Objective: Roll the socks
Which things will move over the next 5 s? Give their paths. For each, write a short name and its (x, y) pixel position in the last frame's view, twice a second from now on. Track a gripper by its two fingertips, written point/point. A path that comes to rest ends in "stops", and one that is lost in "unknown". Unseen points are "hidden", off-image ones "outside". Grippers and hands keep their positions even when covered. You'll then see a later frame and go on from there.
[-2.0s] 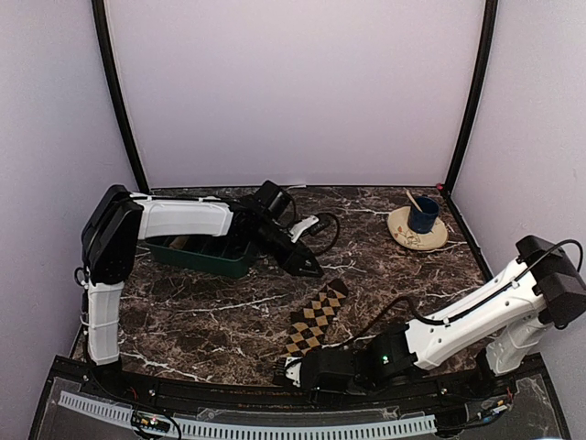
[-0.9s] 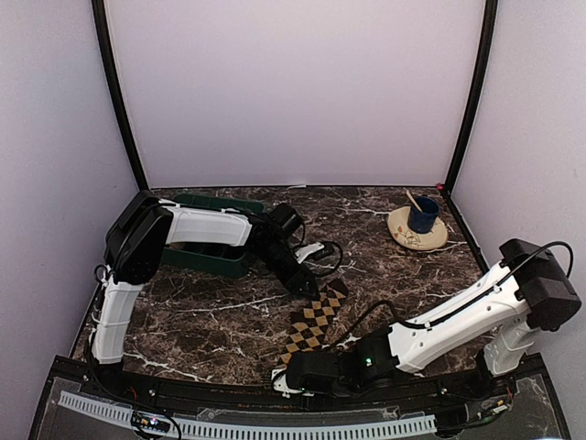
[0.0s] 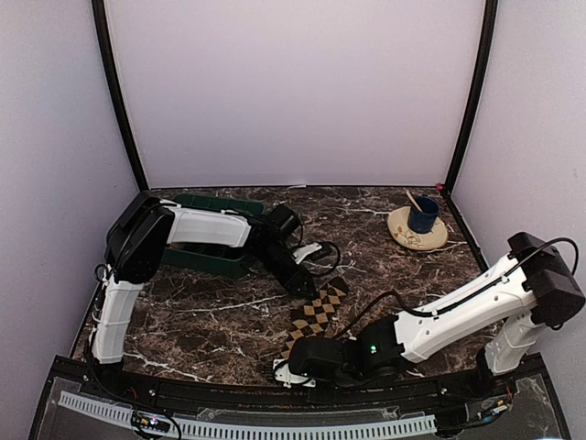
brown argyle sock: (311, 323) (312, 317) (312, 311) (317, 303) (320, 299) stops
robot's left gripper: (309, 292)/(314, 298) (309, 292)/(313, 297) (308, 292)/(313, 297) (300, 289)/(305, 292) (293, 288)/(298, 291) (291, 287)/(296, 289) (283, 285)/(289, 288) (291, 274)/(298, 279) (306, 301)/(311, 308) (305, 307)/(311, 312) (309, 309)/(315, 314)
robot's right gripper: (300, 380)/(300, 380) (299, 347)/(299, 346) (312, 307)/(312, 307) (326, 280)/(326, 280) (338, 266)/(338, 266) (342, 270)/(342, 270) (344, 280)/(345, 279) (343, 280)/(359, 269) (343, 256)/(361, 248) (328, 270)/(340, 268) (322, 277)/(331, 279)

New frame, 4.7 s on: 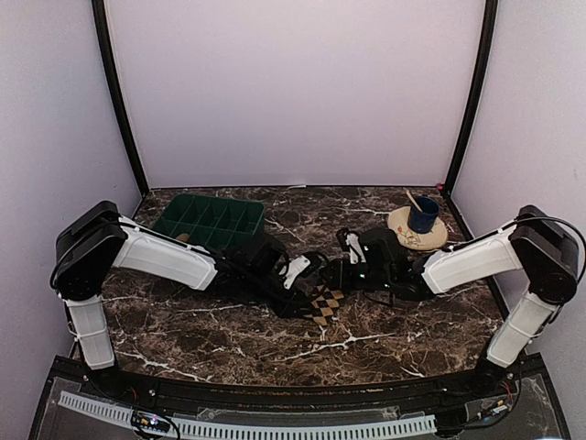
robot's left gripper: (308, 305)/(313, 311) (310, 310)/(315, 315) (310, 311)/(315, 315) (309, 312)/(314, 315) (311, 316)/(316, 320) (305, 304)/(315, 311) (288, 310)/(296, 321) (295, 322)/(299, 341) (302, 313)/(304, 332) stops
robot's right gripper: (321, 272)/(332, 272) (324, 279)/(333, 282) (333, 277)/(342, 281) (328, 274)/(337, 278) (311, 273)/(320, 275) (305, 272)/(316, 272) (305, 260)/(317, 258) (321, 259)/(335, 255) (332, 259)/(346, 256) (336, 260)/(350, 257) (337, 259)/(352, 255)

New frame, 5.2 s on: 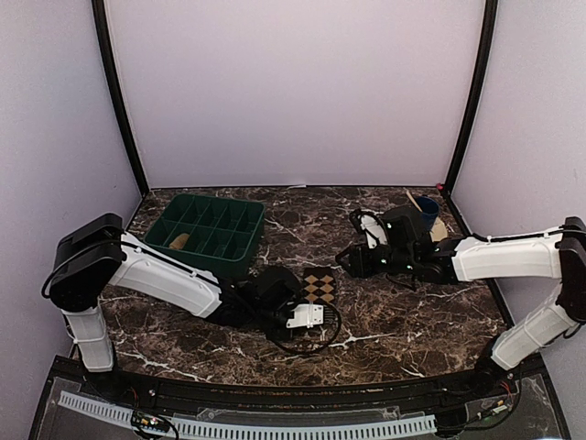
brown argyle sock: (319, 295) (319, 295) (319, 300) (317, 302) (316, 306) stops
robot's left gripper: (304, 315)/(304, 329) (309, 324)/(309, 326) (307, 323)/(308, 324) (305, 322)/(305, 323) (304, 327)/(304, 327) (302, 328)/(302, 329) (302, 327)/(303, 327) (302, 326)/(302, 326) (302, 325)/(302, 325) (302, 323)/(302, 323) (299, 318)/(301, 317)
robot's right gripper: (337, 258)/(352, 254) (337, 257)/(352, 253) (345, 270)/(361, 264) (340, 299)/(355, 289) (330, 327)/(344, 310) (320, 335)/(332, 312) (312, 338)/(321, 313) (312, 329)/(319, 310) (312, 332)/(316, 317) (312, 325)/(313, 322) (312, 325)/(313, 323)

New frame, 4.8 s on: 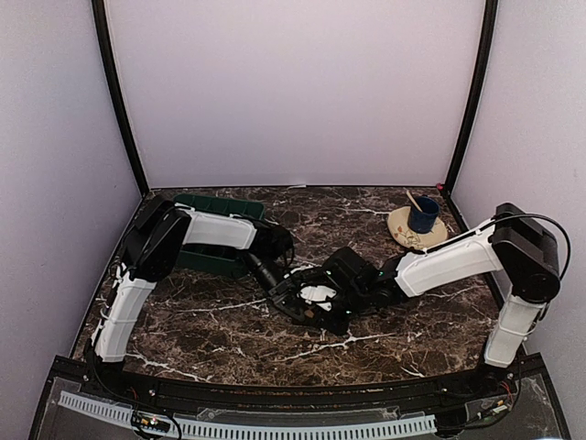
robot's left gripper: (300, 319)/(302, 319) (294, 300)/(296, 301) (282, 295)/(285, 297) (289, 298)/(293, 306) (289, 311)/(292, 323) (298, 324)/(298, 338) (303, 325)/(302, 339) (306, 323)/(305, 337) (310, 324)/(308, 338) (313, 329)/(312, 333) (314, 332)/(313, 336)
robot's right gripper: (313, 325)/(313, 323) (312, 325)/(313, 324) (315, 324)/(316, 323) (314, 324)/(315, 324) (316, 328)/(317, 328) (316, 330)/(317, 329) (317, 331)/(317, 330) (317, 332)/(318, 332) (315, 329)/(316, 329) (317, 331)/(318, 330) (326, 326)/(331, 325)

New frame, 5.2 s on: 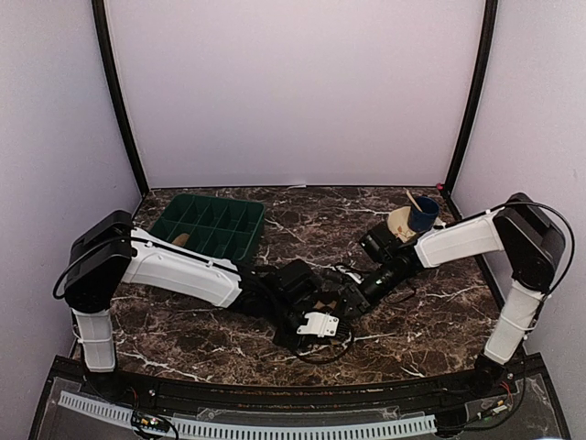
brown argyle sock: (323, 316) (323, 321) (323, 325) (321, 325) (319, 325) (319, 325) (318, 326) (318, 326) stops
robot's left gripper: (315, 338)/(314, 342) (312, 339)/(312, 341) (311, 345)/(311, 347) (307, 343)/(307, 344) (306, 342)/(306, 343) (306, 342)/(306, 343) (305, 342)/(305, 342) (304, 341)/(304, 341) (302, 336)/(303, 337) (291, 320)/(293, 326) (286, 307)/(291, 323)
robot's right gripper: (332, 320)/(337, 318) (347, 309)/(355, 306) (349, 315)/(357, 307) (337, 338)/(345, 324) (316, 353)/(322, 335) (319, 357)/(322, 336) (319, 356)/(320, 339) (318, 346)/(319, 336) (318, 345)/(318, 341) stops

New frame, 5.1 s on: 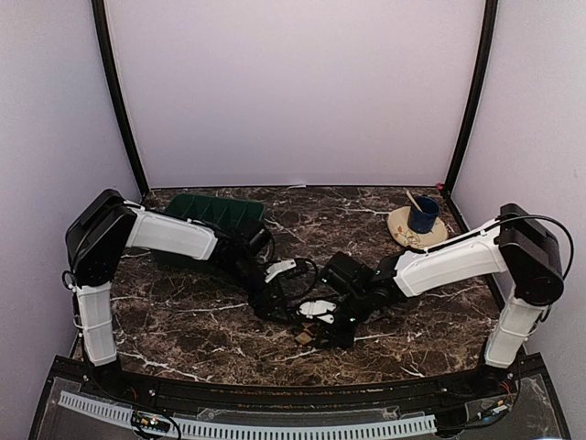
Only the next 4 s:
robot's left gripper: (284, 304)/(290, 322) (279, 300)/(287, 329) (284, 301)/(289, 338) (296, 322)/(295, 360) (306, 324)/(305, 349) (305, 332)/(304, 346) (309, 339)/(308, 345) (308, 338)/(307, 343) (305, 335)/(305, 340)
robot's right gripper: (317, 346)/(317, 344) (319, 344)/(320, 343) (320, 348)/(320, 347) (319, 345)/(319, 344) (319, 347)/(319, 346) (320, 347)/(320, 346) (321, 347)/(322, 346) (322, 338)/(324, 334) (331, 321)/(334, 316)

